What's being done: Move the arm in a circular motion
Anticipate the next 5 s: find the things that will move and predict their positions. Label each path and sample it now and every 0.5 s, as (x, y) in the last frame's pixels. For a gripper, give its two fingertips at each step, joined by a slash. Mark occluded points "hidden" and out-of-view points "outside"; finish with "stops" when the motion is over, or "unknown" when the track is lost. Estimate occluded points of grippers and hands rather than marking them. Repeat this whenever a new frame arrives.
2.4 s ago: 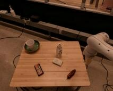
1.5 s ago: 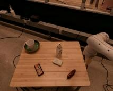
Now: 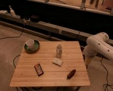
robot's right gripper: (86, 65)/(84, 55) (77, 66)/(72, 55) (67, 63)/(61, 53) (68, 53)/(62, 45) (78, 51)/(73, 43) (86, 55)/(82, 46) (76, 65)/(71, 55) (61, 73)/(54, 62) (53, 62)/(46, 52) (71, 51)/(66, 43) (84, 54)/(81, 46)

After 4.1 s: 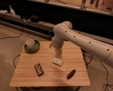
robot's right gripper: (57, 58)/(50, 49) (74, 51)/(70, 43) (86, 55)/(83, 47) (79, 66)/(76, 56) (61, 75)/(54, 64) (48, 67)/(40, 58) (68, 54)/(62, 46) (88, 51)/(84, 43) (88, 59)/(84, 49) (72, 77)/(66, 65) (59, 82)/(53, 69)

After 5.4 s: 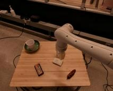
robot's right gripper: (61, 62)/(56, 53) (79, 50)/(75, 42) (91, 50)/(89, 42) (93, 58)/(93, 48) (90, 66)/(91, 54) (79, 70)/(76, 57) (68, 71)/(63, 58) (62, 62)/(55, 52) (65, 55)/(59, 47) (72, 52)/(67, 44) (84, 53)/(80, 44)

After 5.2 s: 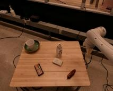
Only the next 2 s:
robot's right gripper: (87, 55)/(83, 46) (93, 66)/(90, 56) (92, 78)/(89, 64) (79, 81)/(74, 66) (64, 71)/(58, 58)

